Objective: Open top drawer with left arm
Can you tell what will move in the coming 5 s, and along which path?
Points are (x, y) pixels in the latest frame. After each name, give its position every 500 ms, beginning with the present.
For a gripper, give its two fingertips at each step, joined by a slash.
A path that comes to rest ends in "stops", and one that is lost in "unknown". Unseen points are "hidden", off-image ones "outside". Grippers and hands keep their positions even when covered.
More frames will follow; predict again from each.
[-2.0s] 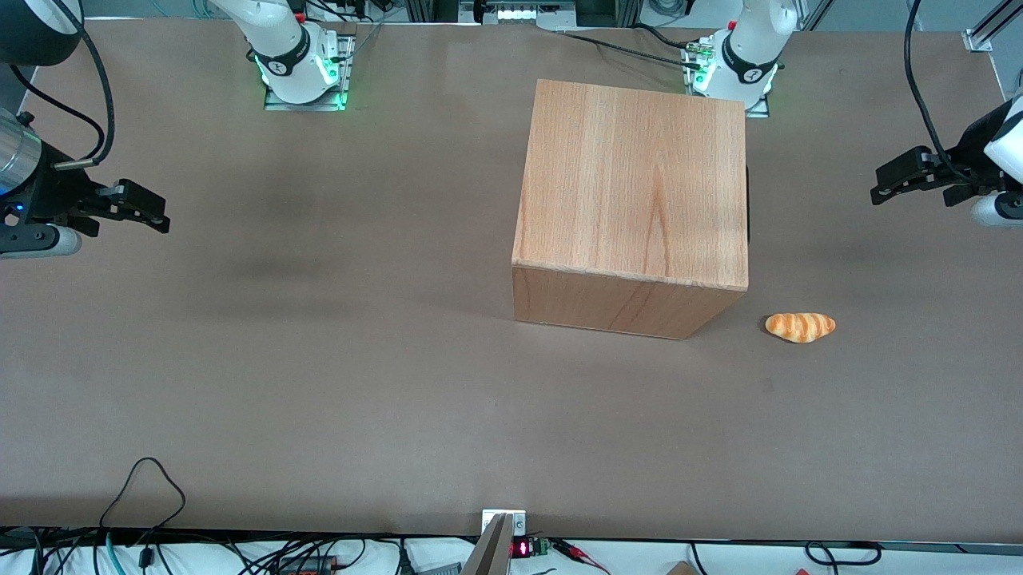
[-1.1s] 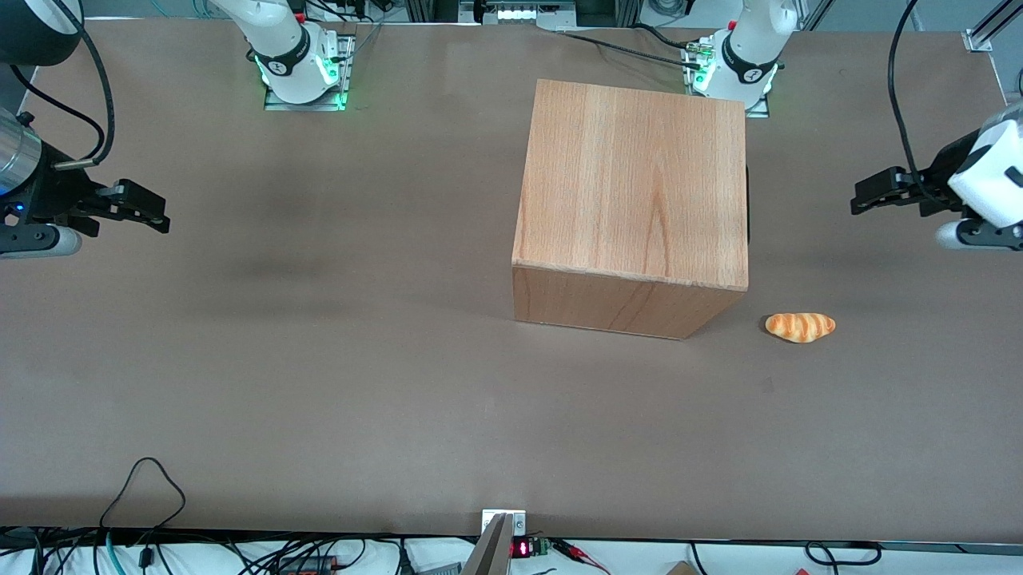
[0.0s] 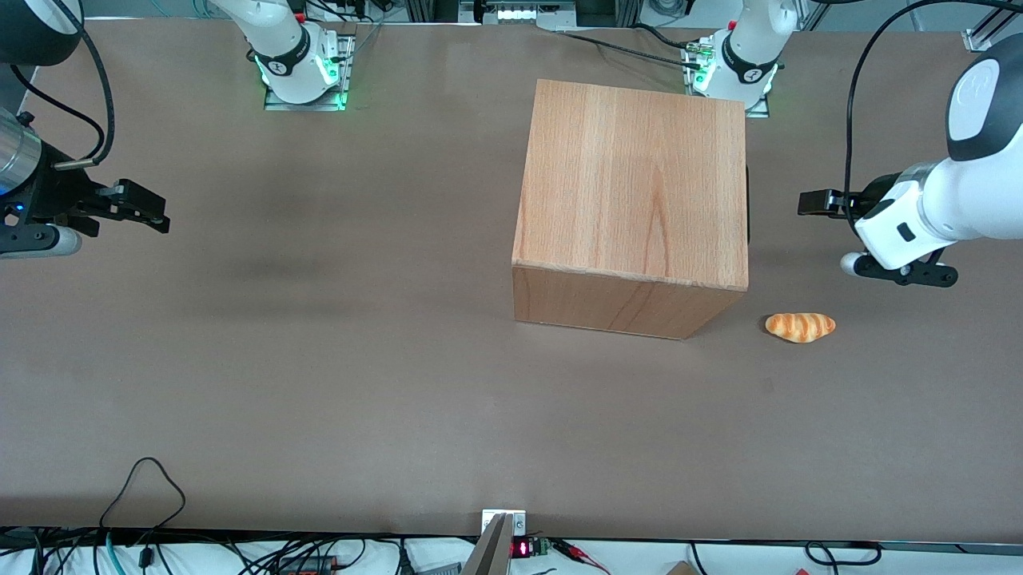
wooden top drawer with black handle: (655, 216) (655, 216) (655, 216) (655, 216) (655, 216) (655, 216) (666, 216) (684, 218) (704, 219) (736, 221) (767, 222)
gripper: (802, 208)/(859, 216) (794, 204)/(845, 216) (773, 205)/(818, 220) (754, 213)/(797, 228) (747, 217)/(787, 234) (740, 224)/(779, 241) (743, 230)/(783, 248) (766, 233)/(807, 250) (789, 236)/(832, 251) (817, 239)/(861, 252) (854, 243)/(900, 252)

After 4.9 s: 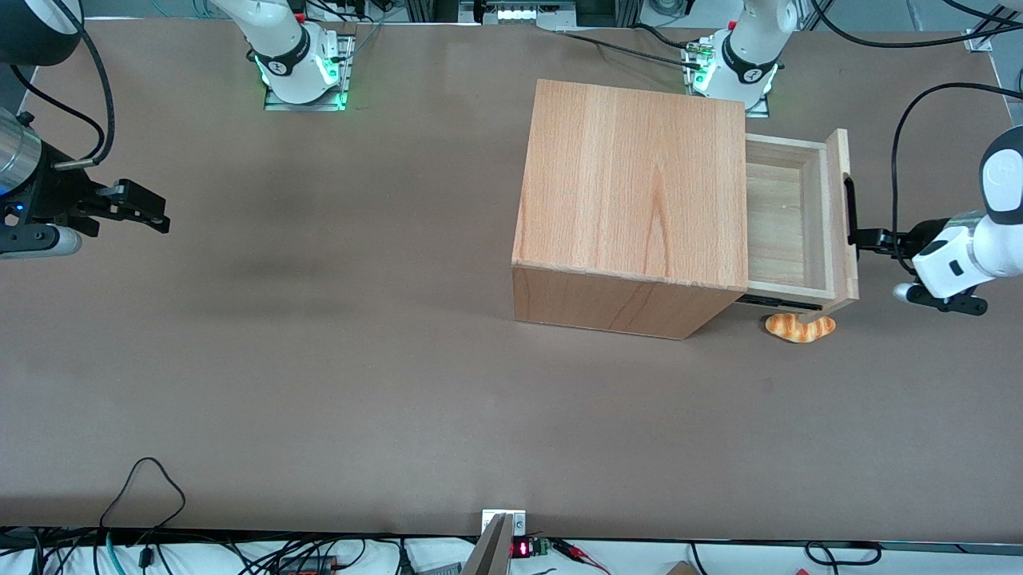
wooden top drawer with black handle: (761, 222) (783, 223) (806, 225) stops
gripper: (847, 243)/(892, 252) (869, 245)/(916, 252) (891, 248)/(938, 254) (900, 249)/(946, 255) (899, 249)/(944, 255) (899, 248)/(939, 253) (901, 240)/(940, 246) (937, 231)/(981, 240) (897, 205)/(950, 217) (851, 178)/(914, 182) (880, 185)/(942, 185)

